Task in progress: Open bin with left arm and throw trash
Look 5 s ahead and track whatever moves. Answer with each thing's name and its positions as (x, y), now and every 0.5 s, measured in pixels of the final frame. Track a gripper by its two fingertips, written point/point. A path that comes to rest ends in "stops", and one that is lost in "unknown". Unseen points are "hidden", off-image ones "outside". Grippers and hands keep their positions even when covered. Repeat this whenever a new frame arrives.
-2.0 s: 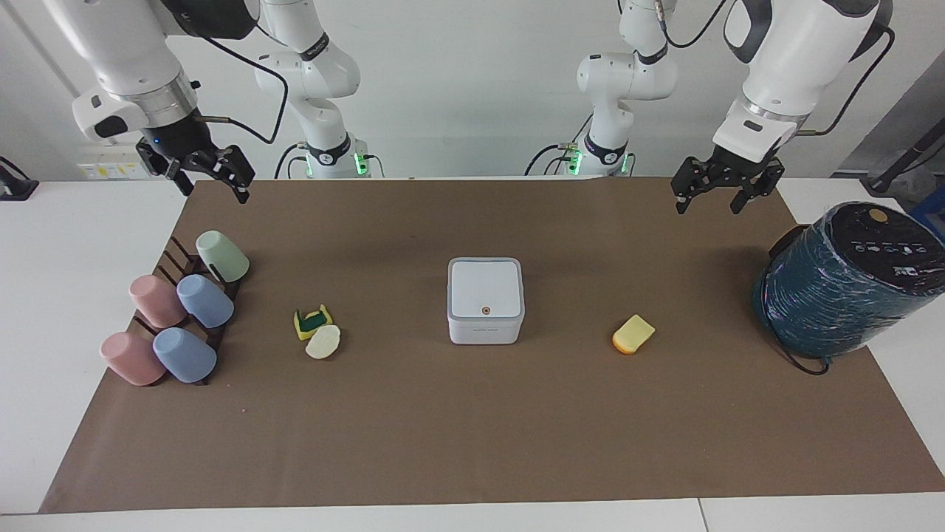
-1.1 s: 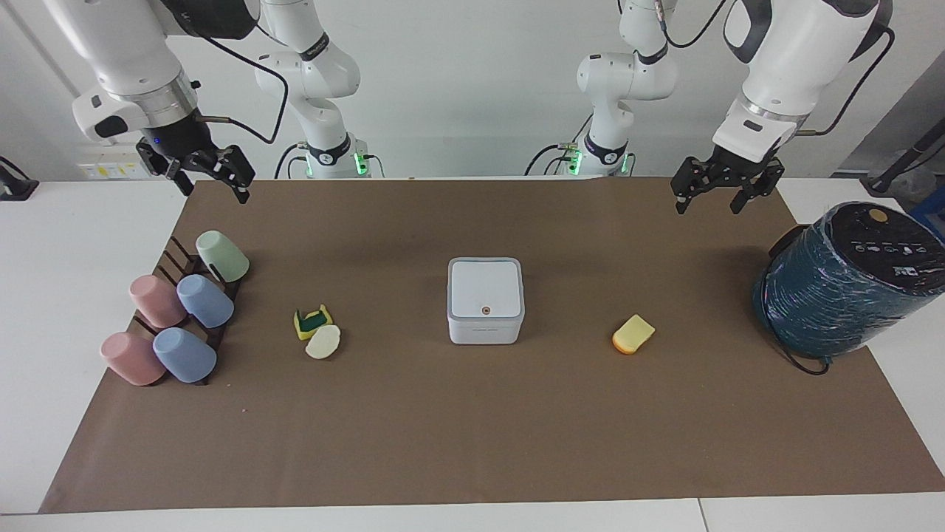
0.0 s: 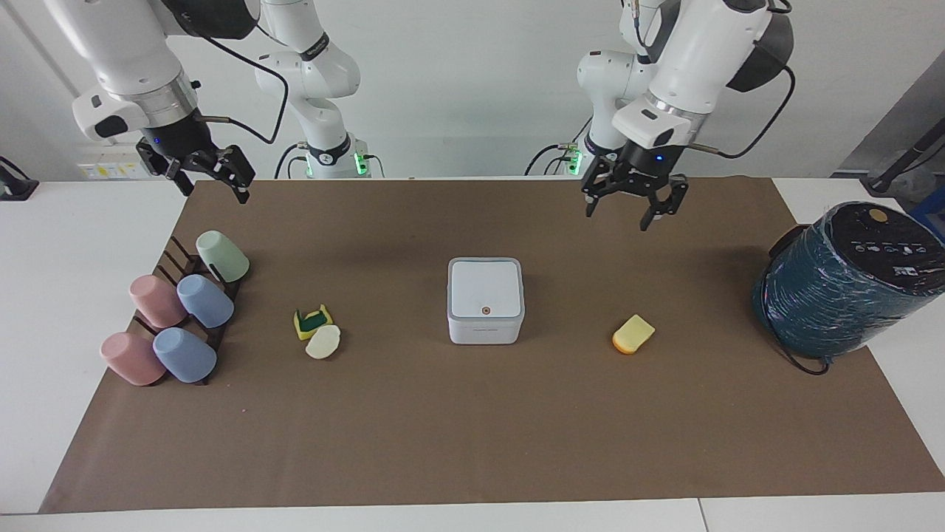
robot's left gripper: (595, 215)/(645, 227) (518, 241)/(540, 250) (495, 288)/(496, 288) (484, 314)/(484, 314) (493, 297)/(493, 297) (555, 279)/(555, 279) (599, 297)/(599, 297) (603, 314)/(630, 317) (607, 333)/(649, 337) (618, 338)/(643, 343) (623, 344)/(627, 345)

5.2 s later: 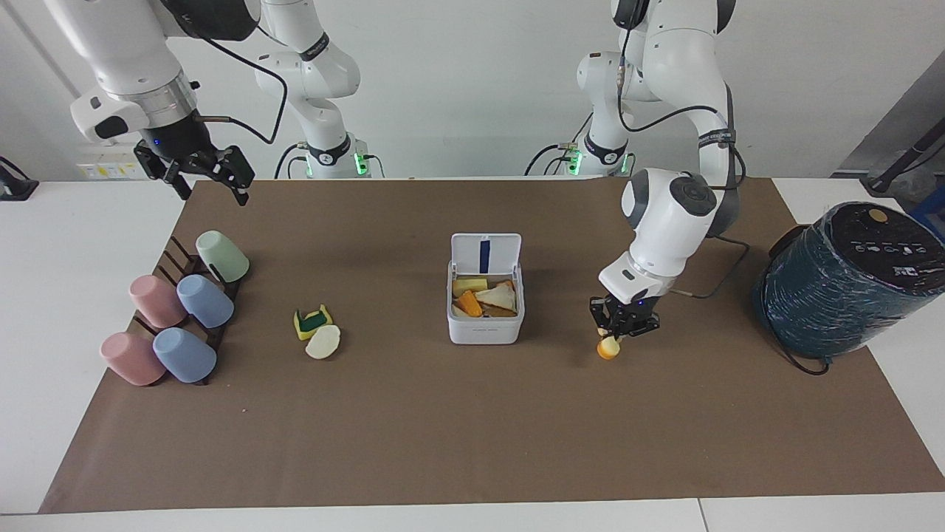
yellow-orange fruit chunk: (608, 343) (546, 321) (503, 306) (489, 296) stops
pale fruit slice: (323, 341) (323, 341) (323, 341) (323, 341) (323, 342) (322, 343) (325, 345) (333, 331) (419, 295) (478, 288) (474, 298)
robot's left gripper: (606, 341)/(610, 343) (541, 320)/(545, 322) (496, 299)/(502, 302) (473, 268)/(510, 288) (540, 265)/(586, 280) (618, 241)/(668, 249) (646, 202)/(697, 207) (650, 203)/(701, 207) (673, 206)/(724, 207) (709, 203)/(759, 202) (729, 195)/(781, 196)
robot's right gripper: (189, 196)/(242, 201) (194, 198)/(247, 202) (225, 245)/(277, 246) (245, 286)/(297, 286) (288, 340)/(334, 337) (300, 346)/(340, 342) (319, 348)/(324, 347) (321, 334)/(325, 334) (415, 298)/(417, 298) (481, 287)/(489, 287) (426, 293)/(466, 294)

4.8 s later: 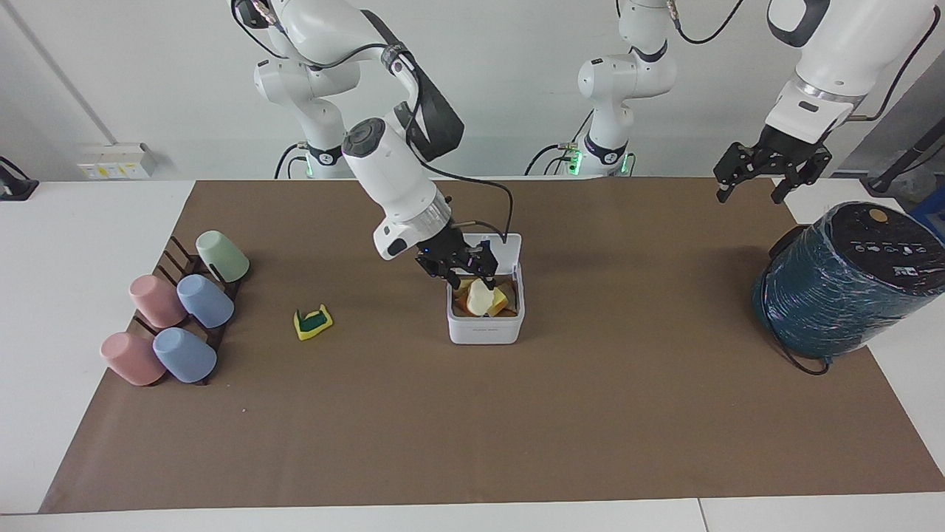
green and yellow rind: (312, 322) (312, 322) (312, 322) (310, 324) (318, 316) (367, 293) (451, 280) (478, 285) (489, 288) stops
robot's right gripper: (460, 287)/(490, 287) (333, 313)/(377, 311) (284, 324)/(326, 316) (299, 328)/(326, 322) (301, 320)/(304, 319) (366, 292)/(369, 292) (468, 277)/(471, 277) (466, 283)/(487, 284) (457, 282)/(497, 281) (341, 273)/(393, 277) (237, 217)/(294, 223)

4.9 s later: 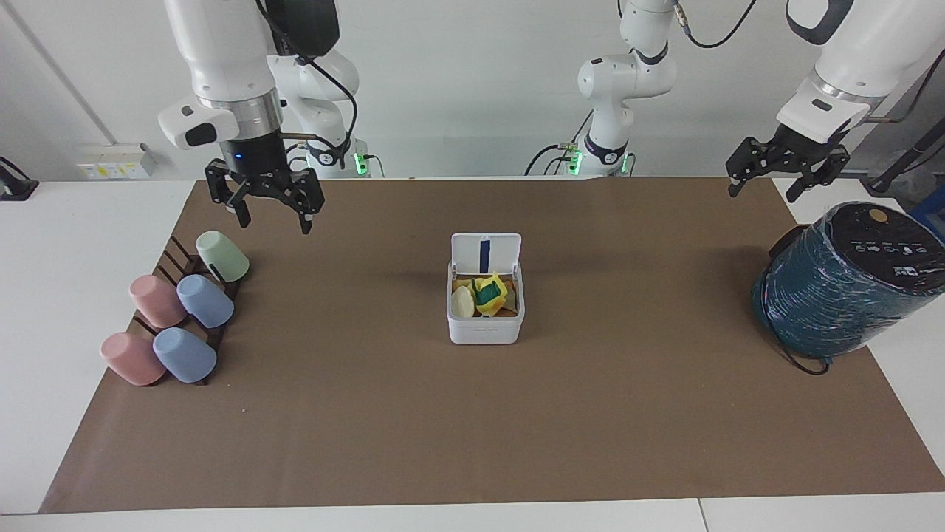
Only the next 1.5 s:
robot's right gripper: (247, 224)/(304, 230) (197, 191)/(251, 200) (187, 196)/(237, 206) (182, 192)/(233, 200)

